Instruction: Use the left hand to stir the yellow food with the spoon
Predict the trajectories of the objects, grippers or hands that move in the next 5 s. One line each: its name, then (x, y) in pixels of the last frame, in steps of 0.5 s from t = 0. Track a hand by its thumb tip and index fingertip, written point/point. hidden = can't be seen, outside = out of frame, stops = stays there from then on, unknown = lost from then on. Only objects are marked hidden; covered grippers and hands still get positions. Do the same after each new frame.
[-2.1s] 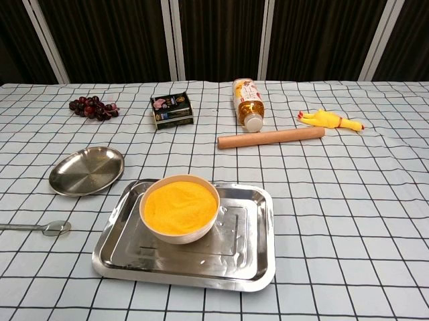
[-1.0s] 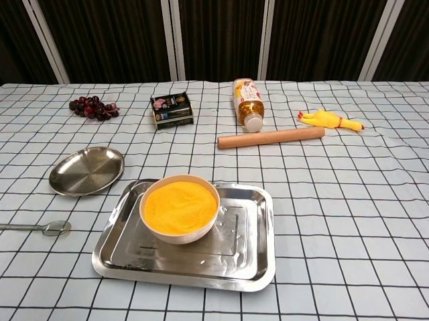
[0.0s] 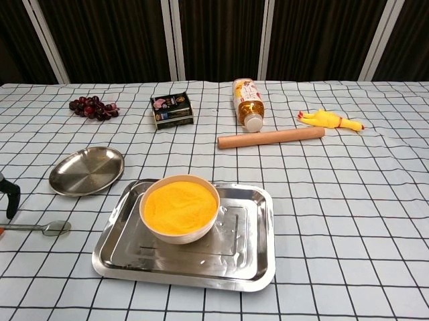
clear plastic spoon: (32, 228) (32, 228) (32, 229) (30, 226) (33, 198) (48, 152) (109, 130) (155, 156) (168, 160) (173, 168) (177, 182)
left robot hand: (3, 229)/(10, 218) (10, 230)/(14, 221) (10, 232)/(14, 224) (12, 228)/(14, 221) (17, 199)/(19, 191) (29, 146)/(32, 139) (90, 111)/(95, 106) (147, 135)/(155, 130) (164, 141)/(172, 136) (170, 151)/(178, 146) (174, 166)/(182, 160)

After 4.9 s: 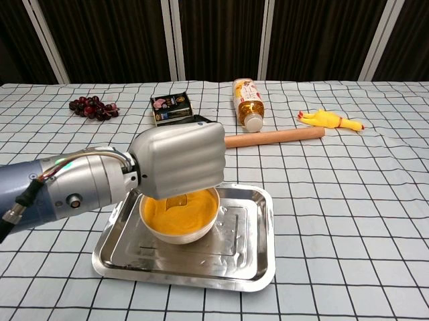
clear plastic spoon: (176, 183) (181, 178) (171, 165) (169, 168) (175, 176) (182, 177) (184, 172) (190, 181) (180, 181) (169, 173) (187, 175)
left robot hand: (174, 167)/(182, 162) (176, 160)/(184, 154) (167, 147)/(175, 142) (166, 151)/(174, 145) (171, 159)/(179, 154) (177, 158)/(185, 152) (181, 151)/(189, 146) (186, 160)/(194, 155) (176, 161)/(184, 156) (164, 152)/(172, 147) (182, 152)/(190, 147)

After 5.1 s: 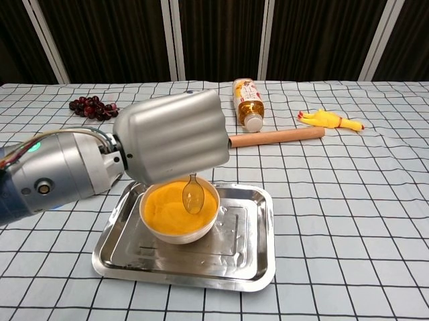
clear plastic spoon: (192, 175) (190, 185) (176, 177) (172, 169) (171, 169) (167, 170) (164, 164) (168, 177) (183, 180) (190, 174) (184, 166)
left robot hand: (187, 152)/(195, 147) (185, 164)/(193, 159) (171, 157)/(179, 152) (167, 148)/(175, 142) (166, 148)/(174, 143) (164, 152)/(172, 146) (162, 147)/(170, 141) (164, 160)/(172, 155) (178, 163)/(186, 157) (185, 155)/(193, 150) (181, 148)/(189, 142)

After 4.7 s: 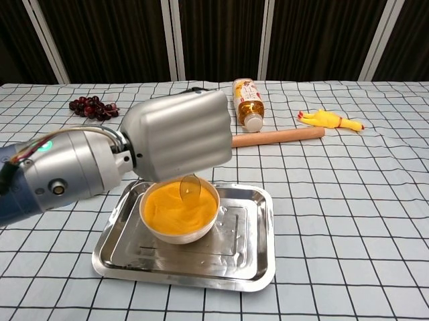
clear plastic spoon: (189, 170) (180, 164) (178, 179) (176, 181) (169, 167) (115, 128) (51, 140) (62, 150) (69, 160) (71, 168) (71, 168)
left robot hand: (184, 150)/(192, 145) (179, 146)/(187, 140) (178, 165)/(186, 160) (176, 168)/(184, 162) (167, 150)/(175, 144) (101, 108)/(108, 103) (30, 130)/(36, 124) (39, 144)/(43, 136) (43, 154)/(46, 142) (42, 159)/(46, 141) outside

